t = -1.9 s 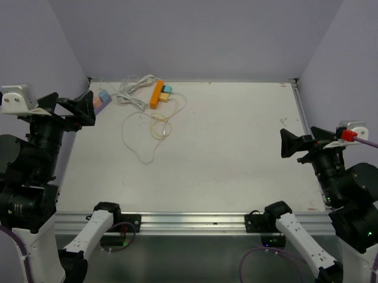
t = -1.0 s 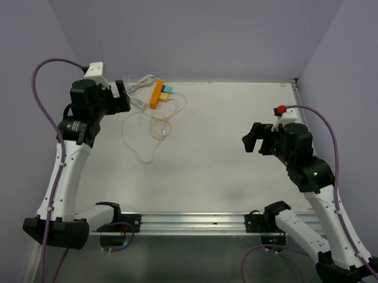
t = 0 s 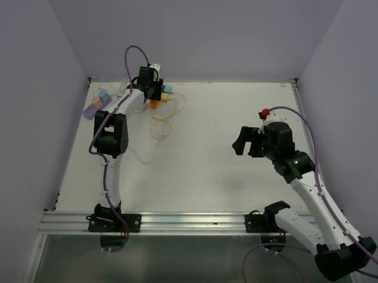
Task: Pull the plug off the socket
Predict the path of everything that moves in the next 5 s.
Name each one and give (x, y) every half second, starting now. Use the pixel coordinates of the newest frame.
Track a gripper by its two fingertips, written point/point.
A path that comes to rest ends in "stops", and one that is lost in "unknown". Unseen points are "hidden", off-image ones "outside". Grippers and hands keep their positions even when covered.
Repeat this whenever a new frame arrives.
orange power strip: (157, 94) (157, 94) (158, 94) (160, 109) (171, 126) (183, 143) (188, 148) (191, 150) stops
yellow plug: (164, 97) (164, 97) (165, 96) (168, 111) (179, 129) (189, 146) (193, 151) (195, 153) stops
teal plug: (167, 90) (167, 90) (168, 88) (172, 103) (184, 121) (196, 138) (201, 143) (203, 144) stops
robot's left gripper: (149, 95)/(159, 97) (151, 100)/(158, 101) (154, 100)/(160, 101) (158, 114)/(163, 114) (165, 131)/(170, 132) (177, 148)/(182, 149) (182, 153)/(187, 154) (184, 155)/(189, 156) stops
robot's right gripper: (233, 145)/(253, 145) (232, 145)/(251, 145) (231, 146)/(250, 146) (229, 142)/(247, 142) (222, 133)/(235, 139) (212, 140)/(223, 148) (204, 147)/(215, 154) (201, 151)/(212, 160) (198, 152)/(207, 160) (196, 152)/(202, 158) (197, 153)/(201, 158)

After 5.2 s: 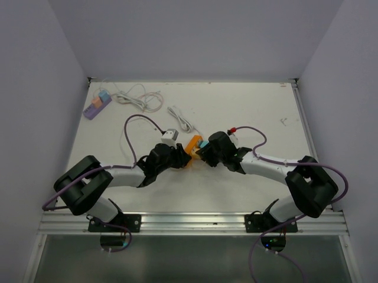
yellow plug: (197, 153) (200, 151) (203, 148) (205, 146) (206, 148) (216, 167) (223, 178) (226, 182) stops
teal plug: (204, 144) (208, 141) (209, 140) (208, 139) (205, 137) (204, 137) (203, 137) (201, 137) (197, 137) (194, 137) (194, 138)
robot's right gripper: (197, 153)/(201, 157) (201, 149)/(204, 154) (204, 147)/(207, 151) (204, 142)/(208, 146) (203, 143)/(208, 146) (216, 169)/(222, 169) (215, 171)/(227, 170) (203, 155)/(219, 154) (191, 136)/(207, 135) (189, 131)/(205, 128) (193, 129)/(209, 130)

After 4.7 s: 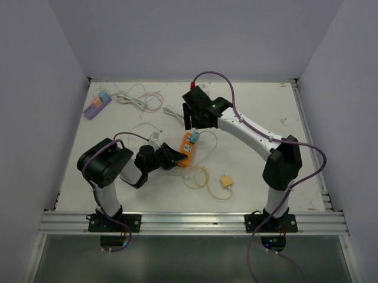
orange power strip: (187, 149) (187, 149) (187, 149) (186, 149) (187, 150) (187, 150) (188, 150) (190, 148) (192, 145) (195, 144) (197, 144)
teal plug: (194, 137) (194, 138) (194, 138) (192, 138) (191, 138) (191, 138) (192, 137) (193, 135) (197, 132) (200, 131) (201, 131)
robot's left gripper: (184, 159)/(186, 156) (184, 159)/(187, 156) (184, 159)/(187, 156) (180, 154)/(189, 148) (164, 152)/(180, 151) (174, 150)/(190, 154) (178, 155)/(189, 157) (182, 152)/(193, 154) (185, 150)/(196, 152) stops
robot's right gripper: (191, 126)/(207, 124) (192, 134)/(205, 136) (193, 135)/(198, 136) (192, 134)/(197, 136) (190, 134)/(196, 136) (190, 134)/(195, 136) (189, 134)/(194, 135) (192, 131)/(197, 132) (196, 128)/(201, 129) (199, 126)/(204, 128) (199, 129)/(204, 131)

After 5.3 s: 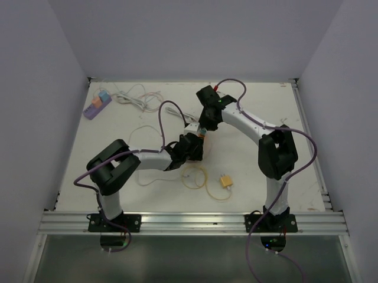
orange power strip: (198, 144) (197, 146) (194, 149) (193, 151) (193, 153) (194, 154) (195, 155) (195, 155) (197, 154) (201, 152) (203, 150)
teal plug: (203, 131) (203, 134) (201, 139) (199, 140) (199, 141) (198, 142) (198, 143) (199, 142) (202, 141) (206, 139) (208, 139)
robot's left gripper: (191, 151)/(202, 153) (193, 150)/(204, 153) (184, 152)/(199, 156) (182, 150)/(196, 156) (180, 149)/(196, 156) (183, 152)/(199, 160) (183, 152)/(199, 158) (188, 155)/(197, 158) (192, 153)/(201, 155) (195, 151)/(204, 154) (197, 150)/(206, 153)
robot's right gripper: (202, 127)/(207, 129) (205, 128)/(210, 130) (202, 134)/(207, 137) (198, 137)/(203, 139) (197, 137)/(203, 139) (197, 138)/(203, 140) (197, 138)/(202, 140) (197, 138)/(202, 140) (200, 136)/(205, 137) (204, 134)/(209, 136) (205, 133)/(210, 135)

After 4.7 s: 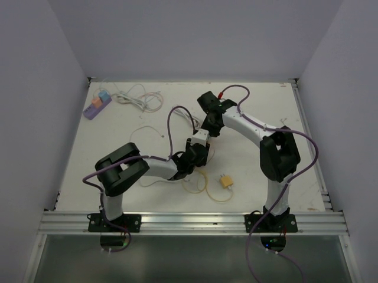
teal plug: (207, 139) (209, 139) (212, 138) (215, 142) (214, 146) (210, 146) (209, 147) stops
robot's left gripper: (196, 150)/(205, 153) (197, 151)/(206, 154) (199, 148)/(207, 152) (199, 150)/(205, 157) (198, 151)/(202, 159) (194, 149)/(196, 158) (193, 150)/(195, 158) (191, 148)/(194, 163) (183, 145)/(190, 161) (179, 138)/(192, 151) (188, 144)/(200, 159)
robot's right gripper: (205, 133)/(210, 135) (207, 135)/(212, 137) (205, 131)/(220, 137) (216, 113)/(235, 115) (225, 139)/(243, 132) (214, 151)/(224, 141) (210, 150)/(218, 141) (209, 149)/(216, 140) (214, 147)/(223, 138) (227, 139)/(235, 140) (223, 148)/(228, 150)

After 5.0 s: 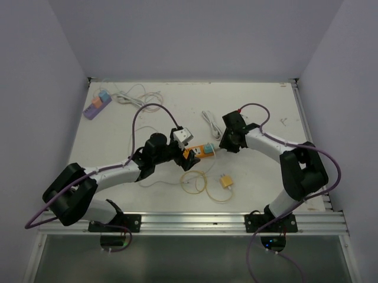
orange power strip: (198, 153) (197, 153) (196, 154) (197, 158) (197, 162) (197, 163) (198, 163) (198, 163) (195, 166) stops
teal plug: (208, 149) (207, 148) (206, 148) (208, 150) (209, 152) (209, 153) (209, 153) (210, 153) (205, 156) stops
robot's left gripper: (189, 144)/(200, 159) (191, 144)/(202, 159) (194, 143)/(204, 158) (200, 140)/(209, 157) (206, 143)/(213, 157) (210, 145)/(216, 155) (210, 150)/(215, 157) (214, 150)/(217, 154) (206, 152)/(209, 156) (212, 151)/(214, 155) (202, 152)/(205, 156)
robot's right gripper: (222, 147)/(227, 149) (217, 147)/(223, 150) (215, 145)/(220, 148) (214, 147)/(216, 148) (216, 148)/(216, 148) (217, 150)/(217, 150) (217, 151)/(217, 151) (217, 151)/(218, 151) (213, 153)/(213, 154) (215, 153)/(215, 153) (210, 154)/(211, 154)

